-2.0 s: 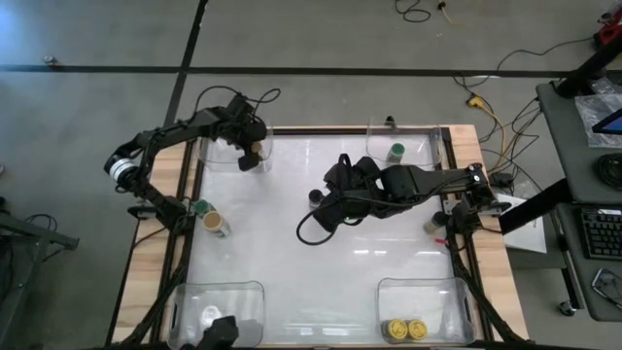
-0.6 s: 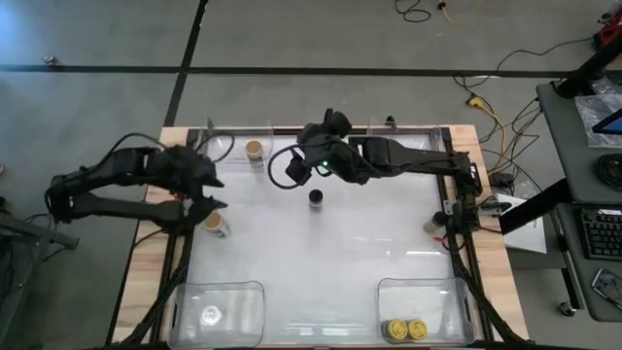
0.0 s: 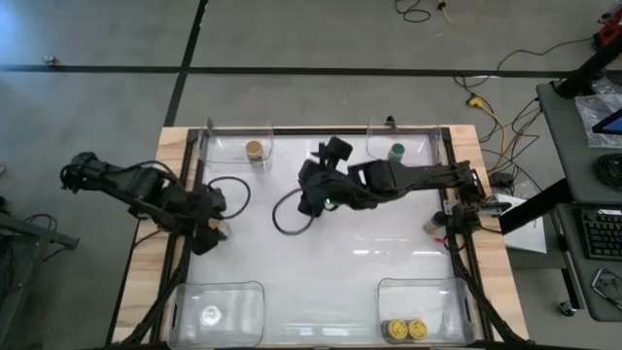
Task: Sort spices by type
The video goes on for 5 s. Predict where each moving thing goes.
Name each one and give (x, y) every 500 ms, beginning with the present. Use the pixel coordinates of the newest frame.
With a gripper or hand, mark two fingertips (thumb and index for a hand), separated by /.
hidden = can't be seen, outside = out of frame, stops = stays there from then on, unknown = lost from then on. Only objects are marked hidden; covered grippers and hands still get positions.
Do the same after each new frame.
tan-lidded spice jar: (217, 225) (217, 225) (217, 225) (217, 225) (217, 225) (227, 216) (236, 199) (232, 167) (229, 142) (232, 144) (233, 147)
robot's left gripper: (223, 220)/(226, 239) (217, 224)/(214, 248) (216, 212)/(212, 236) (214, 209)/(211, 233) (215, 213)/(213, 235) (219, 216)/(217, 232) (231, 182)/(233, 200) (221, 142)/(228, 158) (220, 130)/(227, 144) (223, 130)/(230, 143) (228, 136)/(234, 149)
robot's right gripper: (300, 180)/(312, 156) (307, 211)/(321, 186) (303, 236)/(321, 213) (301, 242)/(319, 220) (301, 241)/(319, 219) (301, 245)/(318, 222) (304, 222)/(321, 198) (318, 212)/(333, 187) (334, 204)/(349, 179) (341, 210)/(355, 187) (348, 214)/(363, 192)

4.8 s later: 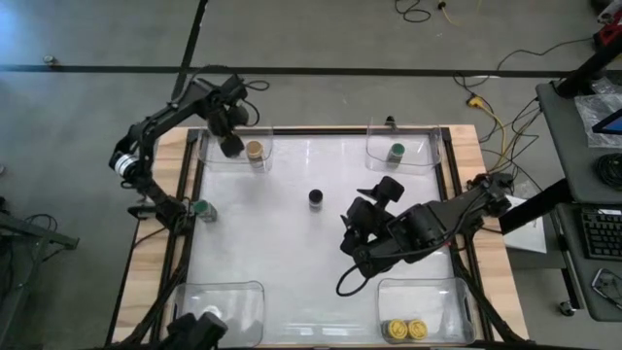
hand on the left: outside outside outside outside outside outside (69, 272)/(69, 289) (92, 147)/(97, 157) (61, 82)/(70, 89) (17, 33)/(30, 38) (18, 34)/(30, 41)
robot's left gripper: (225, 136)/(232, 148) (229, 142)/(234, 154) (233, 144)/(238, 156) (233, 147)/(239, 159) (234, 138)/(242, 152) (245, 142)/(253, 158) (283, 177)/(284, 197) (315, 180)/(312, 201) (323, 184)/(319, 204) (324, 188)/(319, 206) (323, 191)/(318, 209)
robot's right gripper: (343, 215)/(357, 192) (350, 212)/(364, 190) (349, 209)/(364, 188) (348, 209)/(364, 188) (348, 210)/(364, 187) (347, 200)/(363, 178) (347, 209)/(362, 188) (351, 218)/(368, 196) (353, 224)/(371, 204) stops

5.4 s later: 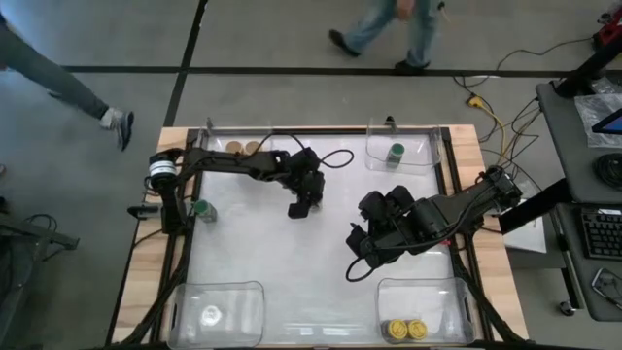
black-lidded spice jar: (316, 201) (295, 207) (257, 257) (224, 304) (222, 322) (222, 325) stops
hand on the left: outside outside outside outside outside outside outside outside (3, 23)/(8, 33) (40, 60)/(44, 72) (98, 146)/(92, 160)
hand on the right: (398, 14)/(402, 20) outside (241, 14)/(248, 21) outside outside outside outside outside outside outside outside
robot's left gripper: (320, 195)/(318, 206) (300, 199)/(301, 210) (259, 245)/(260, 258) (227, 294)/(227, 308) (228, 314)/(229, 329) (227, 318)/(230, 332) (226, 315)/(230, 329) (223, 317)/(228, 331) (220, 317)/(226, 336) stops
robot's right gripper: (353, 223)/(371, 204) (349, 220)/(367, 201) (320, 231)/(335, 208) (311, 263)/(325, 239) (314, 275)/(328, 252) (315, 280)/(330, 257) stops

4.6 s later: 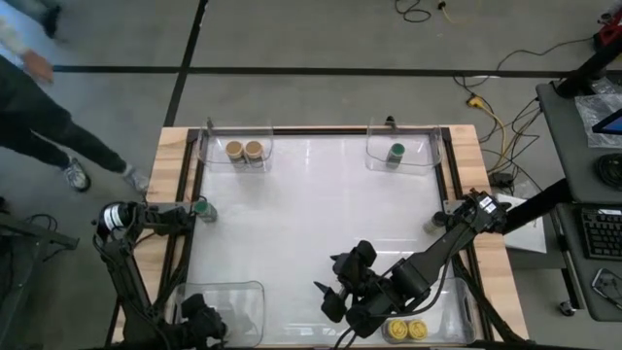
hand on the left: (50, 69)/(52, 82) (96, 158)/(91, 174) (88, 209)/(85, 228) outside outside outside outside outside outside outside outside
robot's left gripper: (221, 321)/(226, 343) (219, 312)/(225, 334) (221, 272)/(227, 291) (221, 283)/(224, 301) (222, 291)/(224, 310) (217, 290)/(219, 310) (221, 305)/(220, 323) (218, 316)/(218, 318) (216, 326)/(216, 326) (216, 328)/(216, 328) (227, 313)/(227, 313)

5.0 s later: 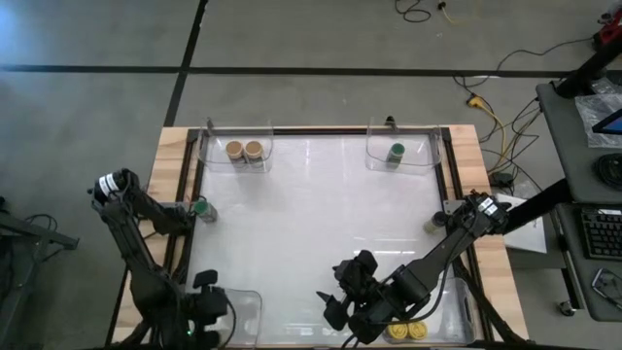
robot's left gripper: (227, 313)/(227, 313) (244, 298)/(244, 298) (243, 290)/(243, 290) (244, 288)/(244, 288) (252, 251)/(255, 264) (289, 220)/(291, 235) (303, 183)/(304, 196) (302, 187)/(303, 201) (303, 194)/(304, 208) (306, 196)/(307, 210) (297, 195)/(298, 209)
robot's right gripper: (318, 291)/(332, 269) (318, 292)/(332, 270) (318, 292)/(332, 270) (344, 247)/(361, 227) (354, 222)/(368, 202) (367, 193)/(380, 173) (404, 201)/(422, 187) (421, 219)/(437, 204) (435, 227)/(450, 211) (432, 229)/(442, 216) (436, 232)/(445, 222)

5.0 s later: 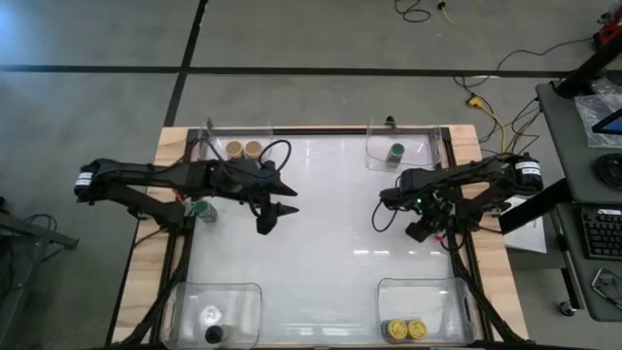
robot's left gripper: (297, 195)/(298, 209) (266, 176)/(269, 191) (250, 174)/(252, 189) (244, 174)/(247, 188) (248, 168)/(253, 182) (250, 165)/(255, 179) (251, 164)/(255, 179) (250, 164)/(254, 179) (253, 187)/(251, 201) (250, 189)/(247, 203) (245, 189)/(243, 203)
robot's right gripper: (436, 232)/(445, 222) (408, 228)/(416, 219) (354, 234)/(353, 221) (345, 232)/(336, 223) (337, 217)/(325, 213) (339, 219)/(326, 215) (337, 219)/(323, 213) (332, 226)/(314, 215) (328, 246)/(337, 228) (332, 227)/(341, 217) (324, 206)/(335, 196)

